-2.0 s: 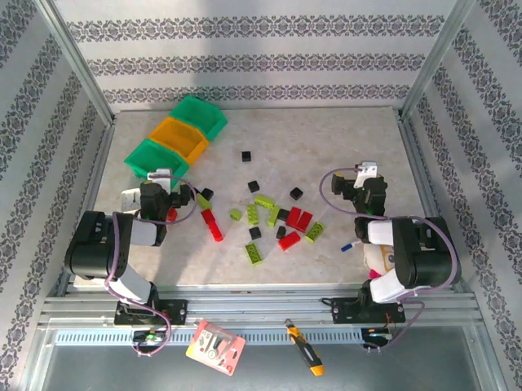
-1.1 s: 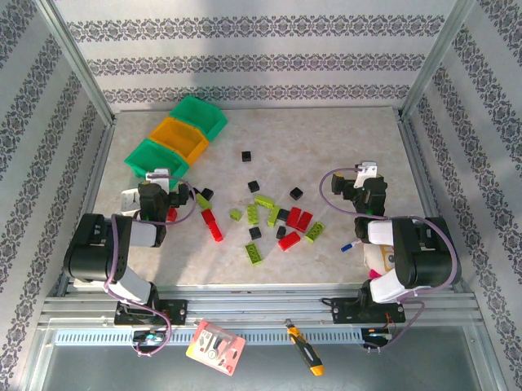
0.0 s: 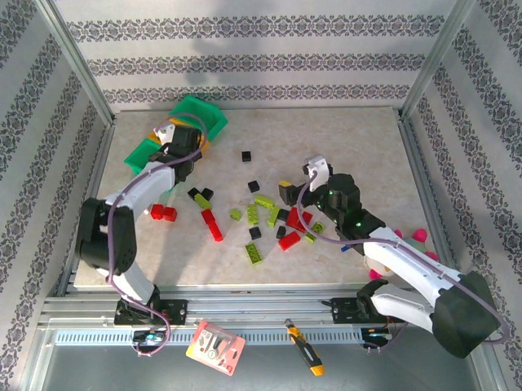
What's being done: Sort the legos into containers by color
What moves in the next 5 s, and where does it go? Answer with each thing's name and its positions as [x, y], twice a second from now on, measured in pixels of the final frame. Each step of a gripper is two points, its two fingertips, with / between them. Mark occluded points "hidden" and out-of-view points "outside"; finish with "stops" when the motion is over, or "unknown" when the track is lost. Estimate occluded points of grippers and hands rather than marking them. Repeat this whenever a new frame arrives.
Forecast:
green and orange three-bin tray: [177, 141] [177, 143] [186, 143] [206, 145] [220, 146] [228, 149] [236, 151] stops
small black lego: hidden hidden hidden hidden hidden hidden hidden [296, 193] hidden [296, 192] [292, 181]
small black lego: [246, 156] [246, 156] [246, 156] [249, 162] [252, 170] [255, 179] [257, 189] stops
small black lego: [254, 187] [254, 187] [254, 187] [254, 187] [253, 189] [253, 194] [253, 199] stops
robot's left gripper: [159, 158]/[186, 147] [162, 157]/[180, 147] [173, 157]/[178, 154] [187, 155]/[192, 153] [204, 158]/[209, 158] [209, 174]/[215, 173] [217, 161]/[222, 161] [210, 163]/[233, 162] [224, 175]/[248, 191] [242, 183]/[261, 206] [243, 184]/[261, 208]
robot's right gripper: [283, 180]/[309, 167] [267, 185]/[292, 169] [267, 185]/[292, 169] [266, 185]/[292, 170] [266, 187]/[291, 172] [265, 187]/[290, 172] [267, 185]/[292, 172] [290, 179]/[317, 175] [287, 193]/[308, 186] [290, 193]/[299, 189] [290, 181]/[296, 179]

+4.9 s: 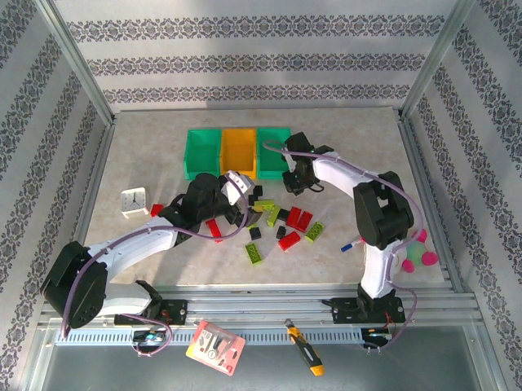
small black lego: [296, 189] [277, 147] [269, 160] stops
lime green lego brick: hidden hidden hidden [202, 203] hidden hidden [214, 177] [237, 155] [243, 158] hidden [241, 158]
robot's left gripper: [243, 184]/[261, 208] [238, 186]/[258, 207] [213, 180]/[242, 185] [194, 196]/[218, 185] [194, 208]/[207, 199] [200, 206]/[204, 203] [204, 186]/[208, 184] [234, 145]/[239, 144] [233, 149]/[251, 147] [227, 161]/[255, 164] [205, 205]/[232, 202]
robot's right gripper: [291, 187]/[297, 185] [274, 142]/[280, 141] [265, 142]/[287, 139] [269, 173]/[292, 162] [269, 178]/[291, 166] [268, 179]/[290, 166] [267, 174]/[290, 160] [270, 173]/[294, 160] [279, 174]/[304, 162] [294, 190]/[322, 188] [290, 200]/[316, 197]

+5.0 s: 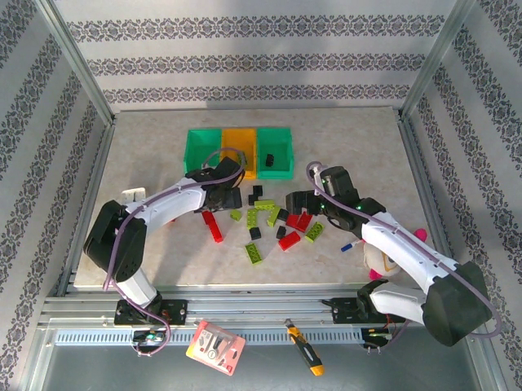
long red lego brick: [215, 231] [216, 232] [220, 217] [215, 178] [207, 157] [202, 156] stops
robot's left gripper: [205, 205]/[232, 201] [209, 231]/[226, 227] [215, 226]/[220, 225] [215, 172]/[221, 170] [201, 149]/[206, 147] [189, 152]/[216, 148] [246, 182]/[269, 197] [271, 205]/[285, 230] [271, 206]/[284, 232] [271, 209]/[284, 235] [269, 209]/[281, 235]
robot's right gripper: [290, 200]/[316, 197] [285, 201]/[311, 198] [285, 200]/[310, 197] [284, 198]/[310, 194] [284, 196]/[309, 193] [287, 196]/[314, 194] [309, 222]/[335, 226] [314, 229]/[333, 236] [310, 223]/[330, 231] [313, 226]/[328, 232] [318, 227]/[326, 230]

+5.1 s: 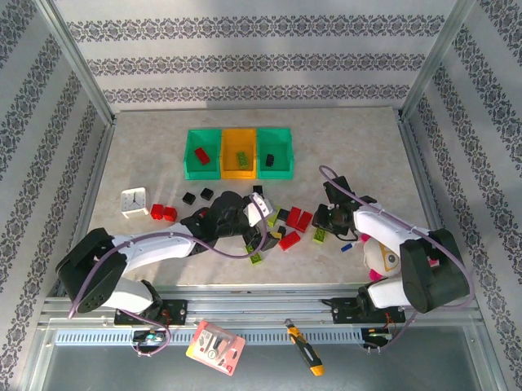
lime green lego brick: [321, 232] [270, 183] [247, 159] [239, 150] [236, 146] [233, 143] stops
small red lego: [170, 213] [170, 213] [170, 213] [170, 213] [172, 213] [173, 212] [175, 200] hidden [201, 150] hidden [202, 149]
robot's left gripper: [266, 208]/[279, 234] [231, 204]/[252, 225] [208, 205]/[234, 216] [170, 206]/[199, 200] [162, 210]/[183, 208] [169, 212]/[177, 212] [175, 175]/[183, 175] [193, 145]/[201, 145] [188, 145]/[209, 144] [208, 163]/[233, 179] [214, 177]/[235, 197]
robot's right gripper: [317, 223]/[324, 226] [268, 174]/[274, 174] [239, 139]/[245, 139] [239, 137]/[259, 134] [255, 161]/[276, 157] [259, 168]/[280, 165] [256, 171]/[277, 165] [260, 174]/[282, 169] [262, 182]/[286, 179] [248, 185]/[269, 184] [250, 188]/[264, 187]

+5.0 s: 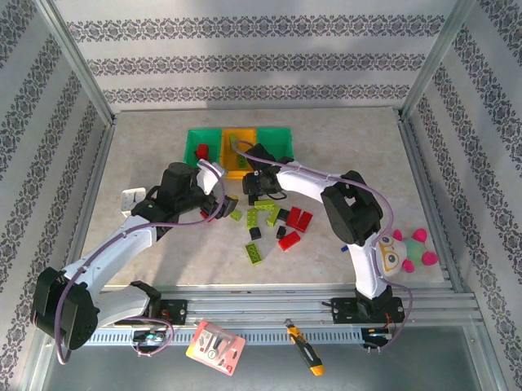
small black lego: [258, 191] [258, 191] [266, 182] [272, 155] hidden hidden hidden hidden hidden hidden hidden
small red lego: [208, 214] [208, 214] [208, 214] [208, 214] [208, 214] [208, 214] [208, 214] [208, 202] [203, 154] [208, 166] hidden
robot's left gripper: [213, 178]/[235, 197] [216, 178]/[237, 198] [223, 178]/[243, 198] [225, 179]/[245, 199] [201, 178]/[230, 184] [192, 207]/[215, 199] [200, 215]/[211, 210] [202, 202]/[210, 199] [192, 155]/[199, 152] [191, 151]/[212, 145] [185, 165]/[213, 161]
robot's right gripper: [250, 188]/[264, 187] [256, 187]/[263, 187] [264, 176]/[271, 176] [271, 151]/[277, 151] [260, 146]/[284, 143] [255, 180]/[278, 169] [255, 181]/[278, 170] [256, 180]/[279, 169] [256, 180]/[279, 168] [257, 183]/[280, 173] [254, 200]/[278, 191]

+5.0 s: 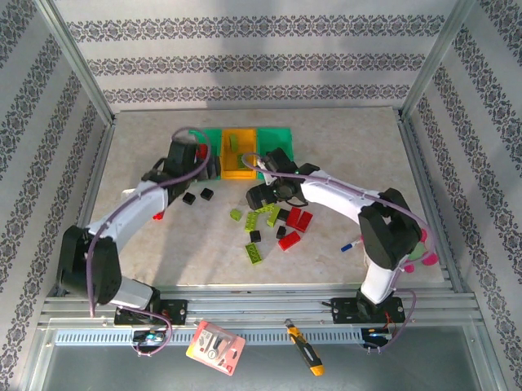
lime green lego brick: [264, 207] [264, 207] hidden hidden hidden [239, 160] [234, 166] stops
robot's left gripper: [185, 166]/[213, 163] [202, 189]/[226, 206] [209, 189]/[230, 210] [215, 188]/[236, 209] [215, 188]/[236, 209] [207, 187]/[232, 203] [215, 189]/[238, 205] [228, 194]/[246, 215] [227, 195]/[245, 217] stops
robot's right gripper: [254, 200]/[278, 191] [252, 207]/[274, 200] [257, 208]/[272, 204] [253, 183]/[269, 179] [240, 145]/[255, 143] [240, 145]/[266, 140] [285, 185]/[313, 183] [283, 240]/[308, 233] [278, 245]/[302, 237] [281, 242]/[298, 237] [275, 188]/[292, 187]

